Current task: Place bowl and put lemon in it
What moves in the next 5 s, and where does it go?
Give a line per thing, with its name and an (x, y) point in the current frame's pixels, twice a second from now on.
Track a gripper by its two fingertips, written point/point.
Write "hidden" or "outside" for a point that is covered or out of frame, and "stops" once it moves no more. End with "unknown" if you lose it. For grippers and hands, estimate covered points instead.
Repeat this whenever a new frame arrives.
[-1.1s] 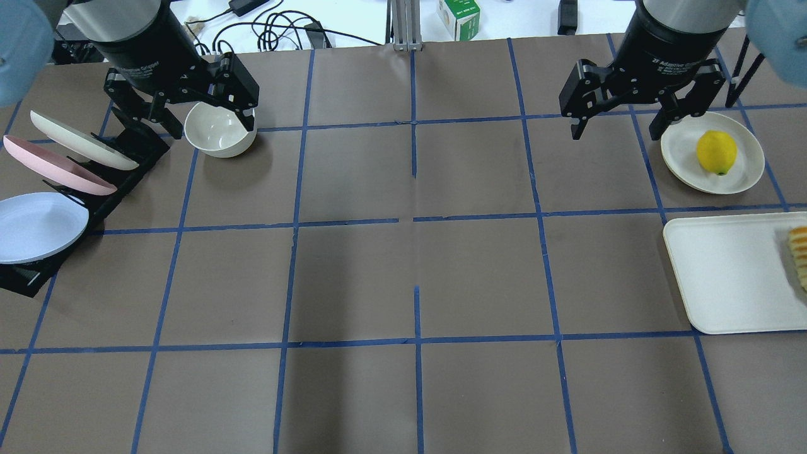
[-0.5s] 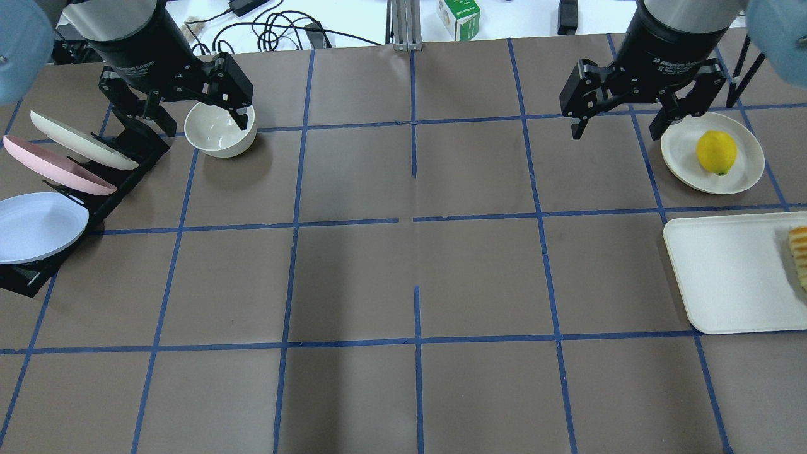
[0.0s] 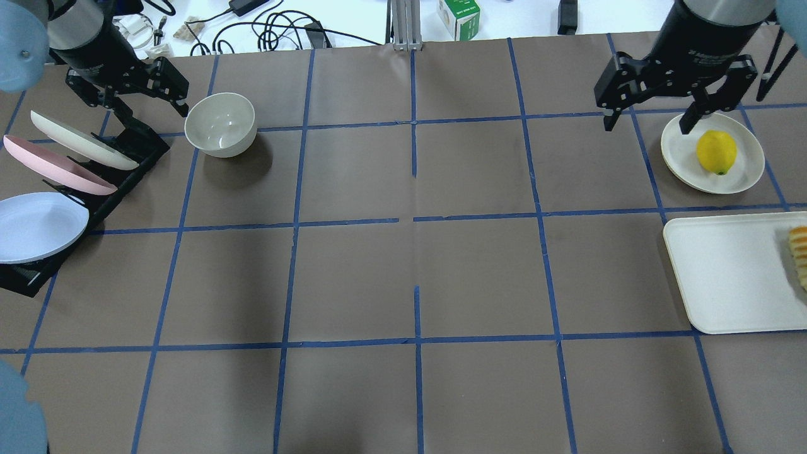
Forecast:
white bowl: (221, 125) (221, 125) (221, 125) (222, 125) (237, 121) (254, 116) (351, 128) (392, 173) (401, 183) (406, 190) (412, 197)
yellow lemon: (716, 151) (716, 151) (716, 151) (716, 151) (716, 151) (716, 151) (716, 154) (734, 148) (706, 141) (655, 131) (605, 121)
robot's left gripper: (134, 119)/(184, 114) (156, 128)/(197, 125) (175, 132)/(212, 132) (193, 139)/(216, 138) (204, 136)/(204, 136) (227, 127)/(227, 127) (321, 142)/(321, 142) (365, 189)/(365, 189) (379, 207)/(379, 207) (383, 209)/(383, 209) (371, 206)/(380, 204)
robot's right gripper: (611, 127)/(681, 130) (673, 112)/(739, 113) (690, 110)/(750, 114) (716, 121)/(770, 125) (704, 134)/(753, 136) (695, 145)/(742, 147) (693, 153)/(736, 153) (714, 151)/(748, 150) (705, 137)/(741, 136) (655, 123)/(692, 123) (585, 120)/(623, 122)

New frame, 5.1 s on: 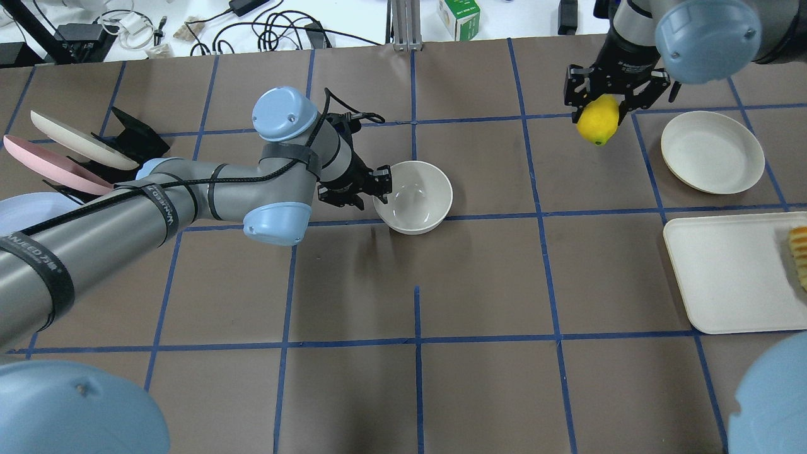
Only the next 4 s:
yellow lemon: (598, 120) (547, 127) (493, 146) (427, 173) (414, 185) (413, 194) (415, 202) stops
robot's left gripper: (367, 204)/(381, 200) (308, 176)/(353, 165) (222, 161)/(278, 153) (192, 151)/(254, 144) (185, 143)/(249, 136) (182, 142)/(246, 135) (173, 139)/(238, 135) stops
robot's right gripper: (577, 121)/(615, 123) (526, 128)/(562, 131) (459, 148)/(494, 151) (408, 173)/(440, 174) (397, 185)/(428, 187) (399, 194)/(429, 196) (401, 201)/(431, 203) (395, 194)/(439, 196) (417, 158)/(467, 162)

